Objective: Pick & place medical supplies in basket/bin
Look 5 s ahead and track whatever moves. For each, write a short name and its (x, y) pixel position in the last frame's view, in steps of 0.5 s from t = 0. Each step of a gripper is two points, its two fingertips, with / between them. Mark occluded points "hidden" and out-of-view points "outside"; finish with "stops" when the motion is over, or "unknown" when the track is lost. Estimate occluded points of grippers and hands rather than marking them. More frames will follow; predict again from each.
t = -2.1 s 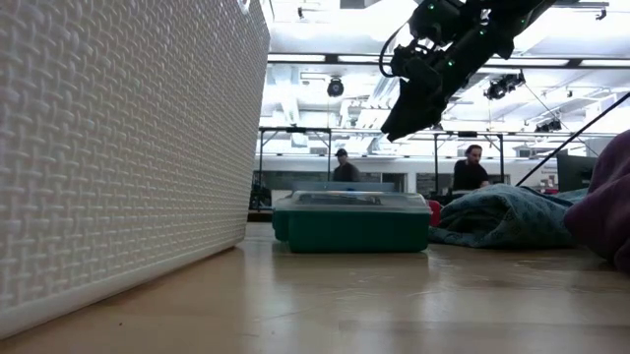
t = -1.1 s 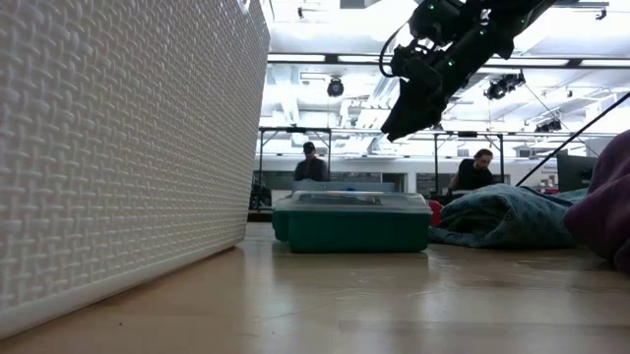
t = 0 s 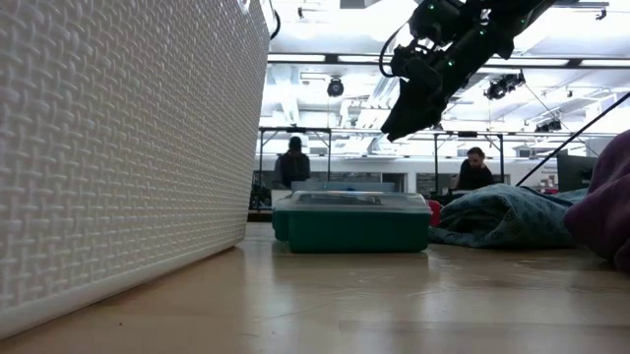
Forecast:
robot's left gripper: (234, 137)/(241, 136) (235, 136)/(241, 136) (217, 143)/(226, 144) (216, 144)/(225, 144) (219, 145)/(228, 144) (222, 143)/(230, 143) stops
robot's right gripper: (382, 131)/(387, 140) (382, 131)/(387, 140) (383, 131)/(387, 140) (383, 131)/(387, 140) (382, 131)/(387, 140) (382, 131)/(387, 140) (383, 131)/(387, 140) (382, 131)/(387, 139) (375, 123)/(380, 132) (407, 115)/(403, 117) (446, 108)/(440, 105)

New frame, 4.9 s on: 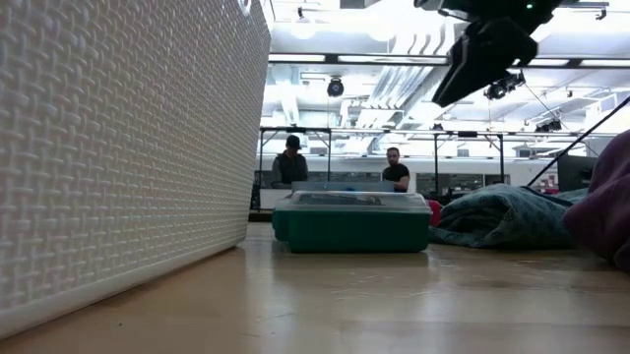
purple cloth: (608, 206) (608, 206) (608, 206) (608, 206) (608, 206) (607, 213) (606, 221) stops
robot's right gripper: (437, 105)/(432, 103) (469, 129)/(457, 124) (521, 159)/(487, 148) (531, 176)/(494, 162) (528, 174)/(489, 160) (530, 175)/(485, 158) (530, 227)/(484, 194) (508, 231)/(473, 190) (503, 234)/(476, 198) (495, 230)/(483, 213) (488, 222)/(488, 221)

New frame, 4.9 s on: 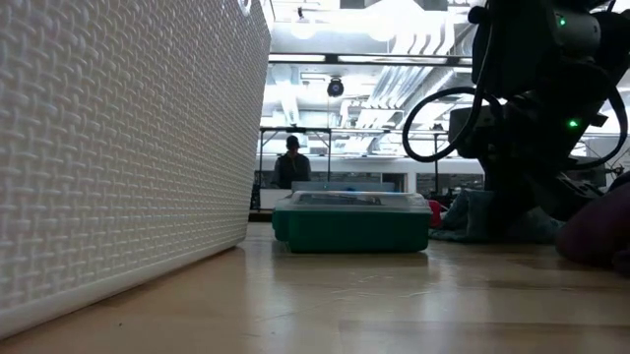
teal patterned hospital gown: (510, 218) (482, 191) (451, 162) (417, 128) (385, 92) (355, 48) (318, 14) hidden hidden hidden hidden
robot's right gripper: (488, 222)/(488, 221) (463, 191)/(463, 191) (417, 88)/(417, 88) (403, 56)/(403, 56) (384, 8)/(384, 8) outside outside outside outside outside outside

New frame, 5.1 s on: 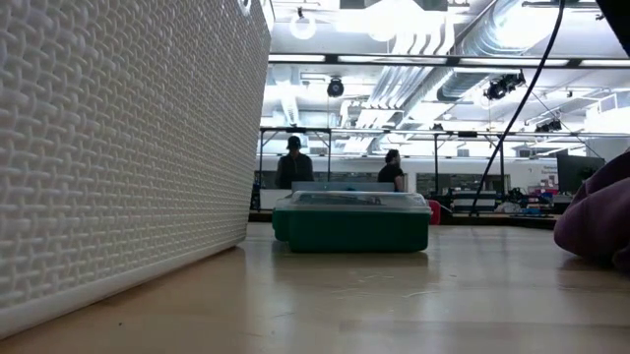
robot's right gripper: outside outside outside outside outside outside outside outside/(477, 8) (528, 27)/(531, 37) outside outside

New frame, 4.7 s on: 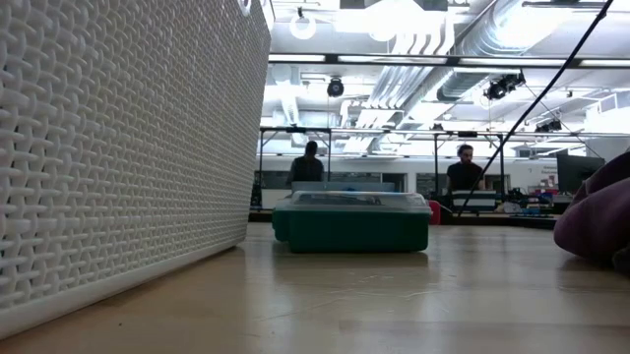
purple cloth: (602, 214) (602, 214) (602, 214) (603, 211) (603, 209) (603, 207) (581, 189) (502, 110) (428, 60) (322, 32) hidden

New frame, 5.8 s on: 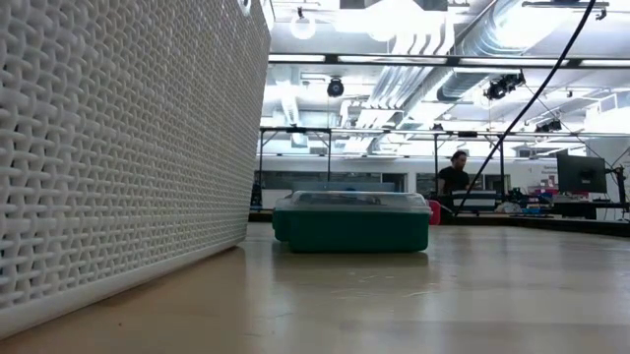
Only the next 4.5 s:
robot's right gripper: outside outside outside outside outside outside outside outside (421, 18)/(418, 39) (437, 20)/(434, 40)

